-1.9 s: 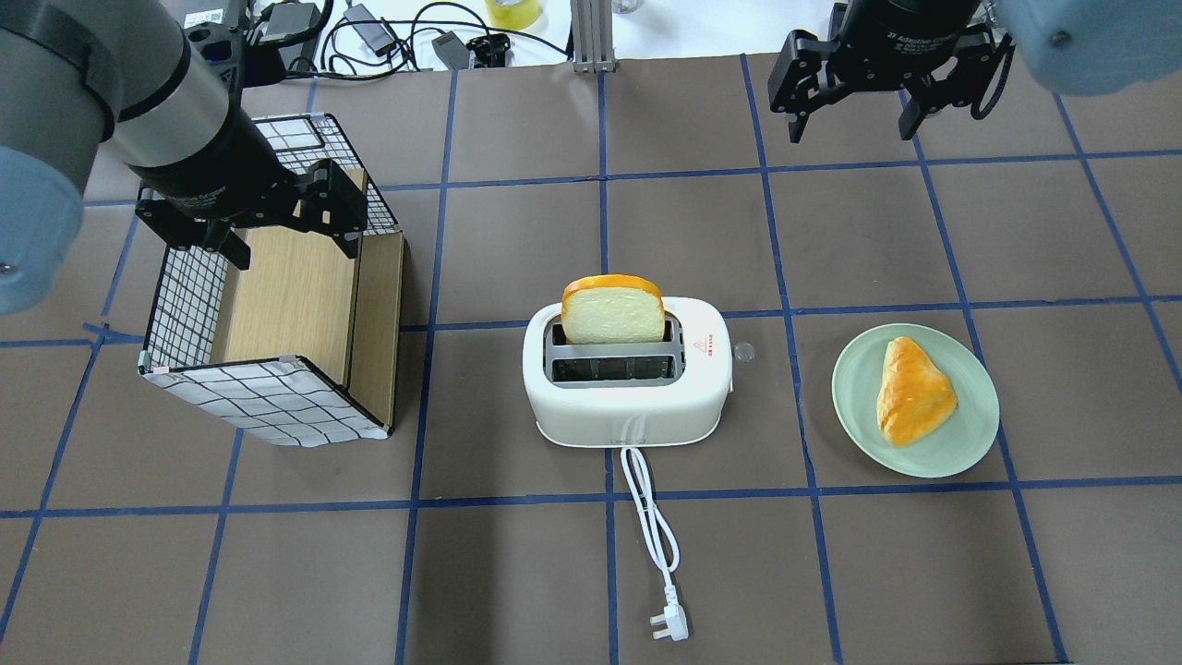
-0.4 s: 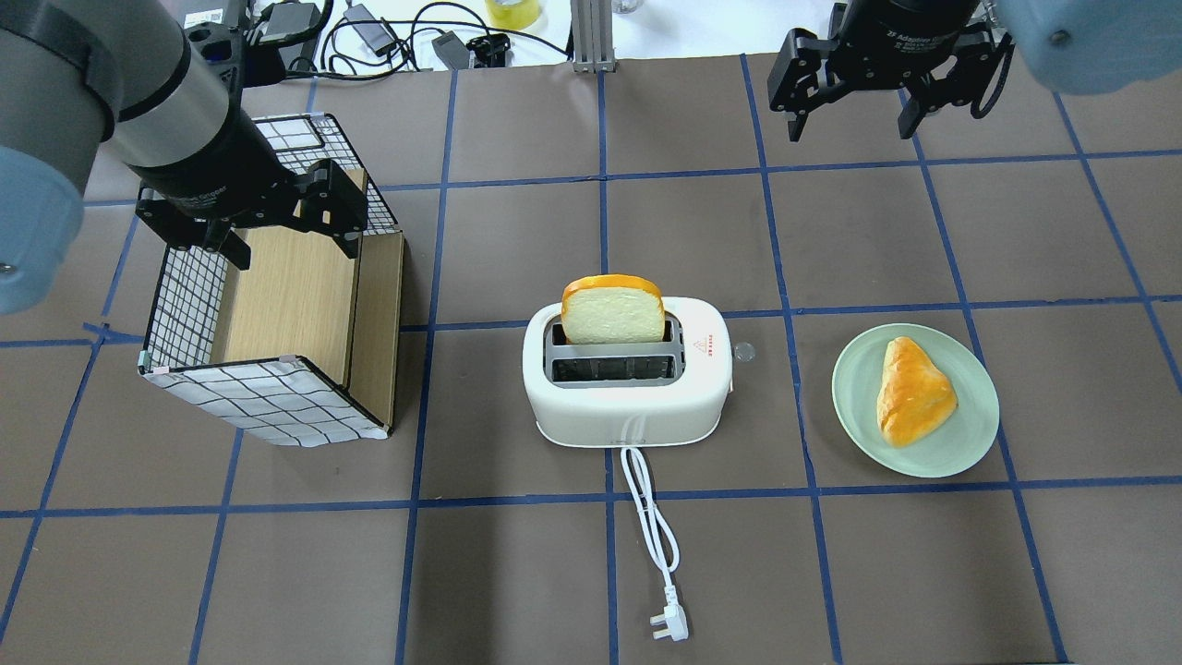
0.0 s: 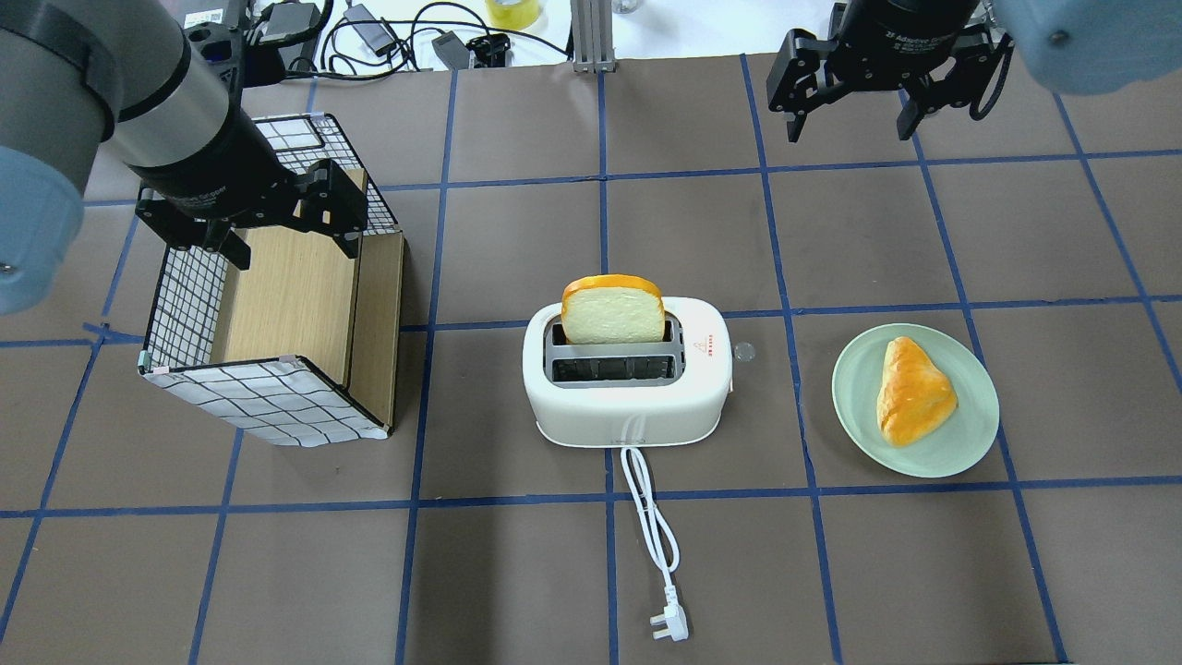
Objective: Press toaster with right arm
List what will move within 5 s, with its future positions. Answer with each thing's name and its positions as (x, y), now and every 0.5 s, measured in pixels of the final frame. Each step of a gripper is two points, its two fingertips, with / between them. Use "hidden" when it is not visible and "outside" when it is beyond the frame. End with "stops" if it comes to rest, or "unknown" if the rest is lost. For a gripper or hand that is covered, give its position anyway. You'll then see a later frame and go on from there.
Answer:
robot's right gripper: (796, 134)/(898, 133) (796, 133)/(895, 133) (830, 149)/(851, 149) (837, 156)/(837, 156) (788, 212)/(788, 212) (761, 265)/(761, 265) (761, 300)/(761, 300) (753, 319)/(754, 319) (748, 331)/(748, 331) (744, 338)/(744, 339) (740, 348)/(740, 348)

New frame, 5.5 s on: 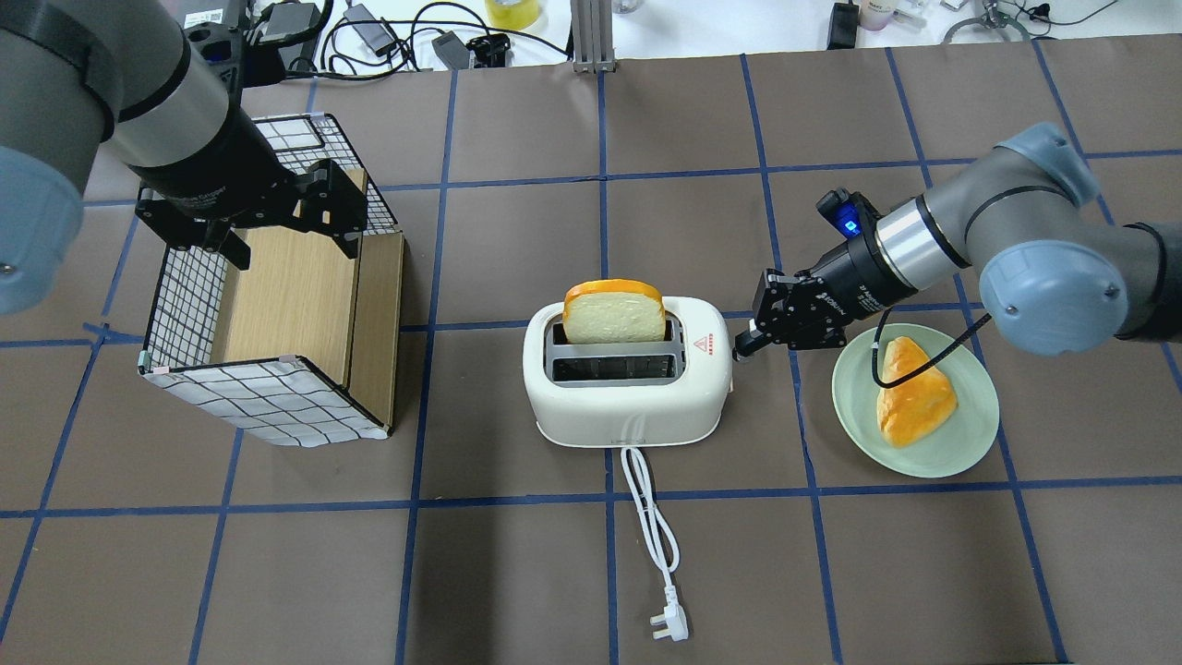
robot's right gripper: (740, 346)/(740, 347) (739, 345)/(740, 346) (737, 357)/(737, 357) (737, 362)/(737, 362) (736, 362)/(736, 363) (738, 360)/(738, 360) (759, 337)/(760, 337) (795, 282)/(795, 282) (841, 207)/(842, 207) (838, 170)/(838, 170) (824, 171)/(824, 171)

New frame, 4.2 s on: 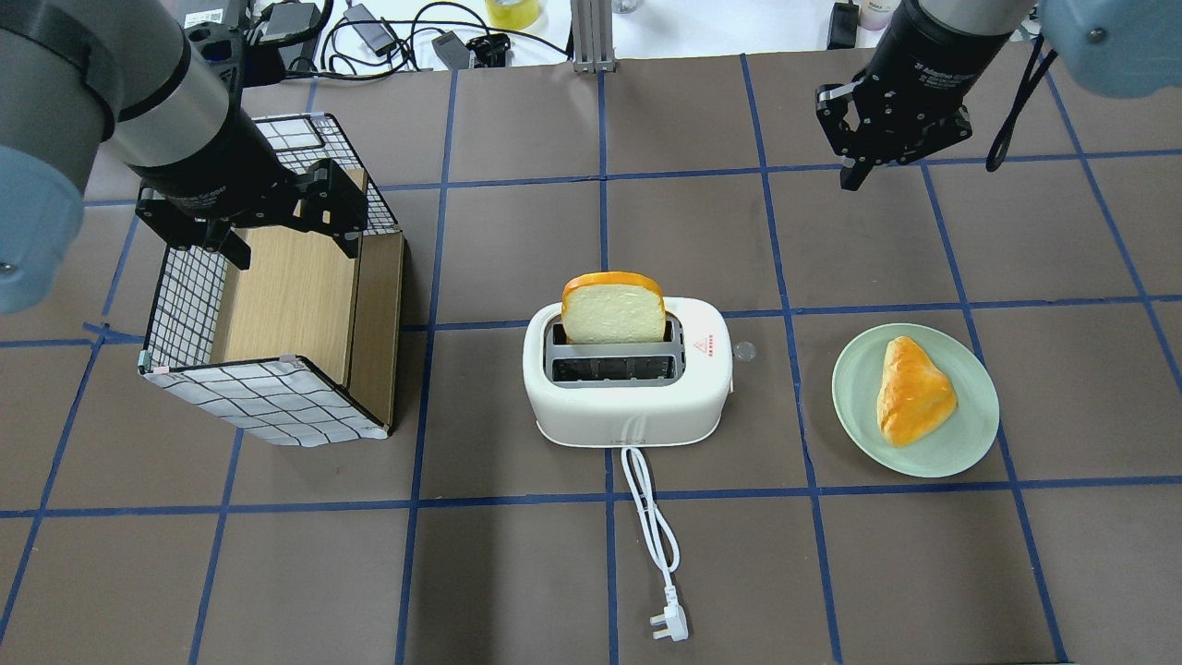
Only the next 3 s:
robot's right gripper: (847, 184)/(848, 184) (828, 171)/(828, 171) (825, 167)/(825, 167) (828, 164)/(829, 164) (840, 162)/(840, 162) (824, 152)/(870, 153) (801, 144)/(903, 145)

